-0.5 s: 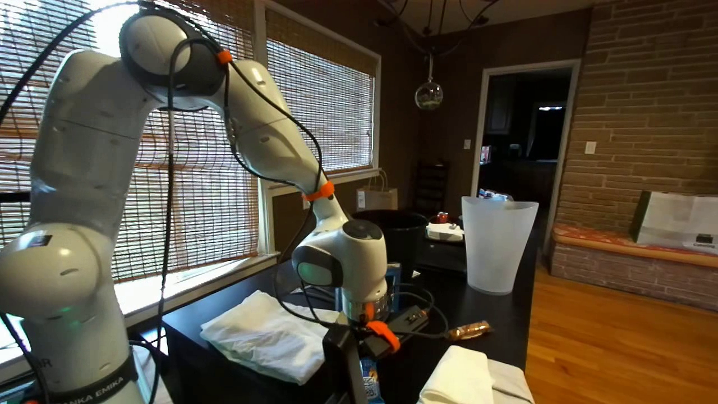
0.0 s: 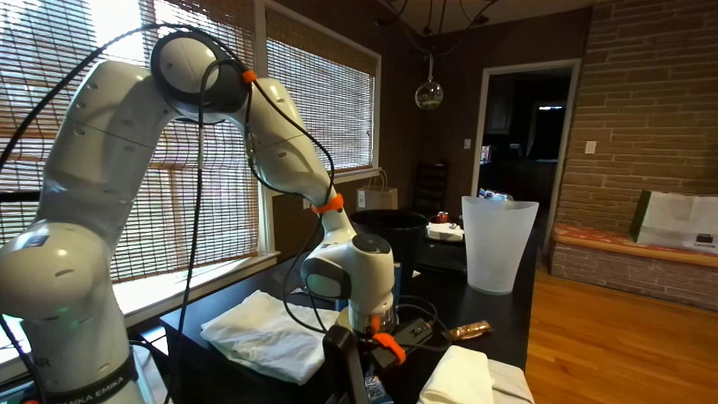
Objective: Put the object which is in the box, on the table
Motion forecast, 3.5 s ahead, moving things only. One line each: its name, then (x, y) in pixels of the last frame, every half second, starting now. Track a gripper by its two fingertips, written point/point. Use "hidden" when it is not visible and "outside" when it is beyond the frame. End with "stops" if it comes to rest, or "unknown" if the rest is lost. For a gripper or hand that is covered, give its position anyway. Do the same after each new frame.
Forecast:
blue wrapped snack bar: (374, 388) (379, 374) (384, 360) (385, 323) (367, 323) stops
gripper: (379, 375)/(362, 388) (379, 374)/(373, 379) (382, 361)/(380, 364) (385, 326)/(383, 328) (367, 298)/(365, 301) (363, 286)/(352, 299) (354, 264)/(337, 278) (342, 236)/(324, 247)

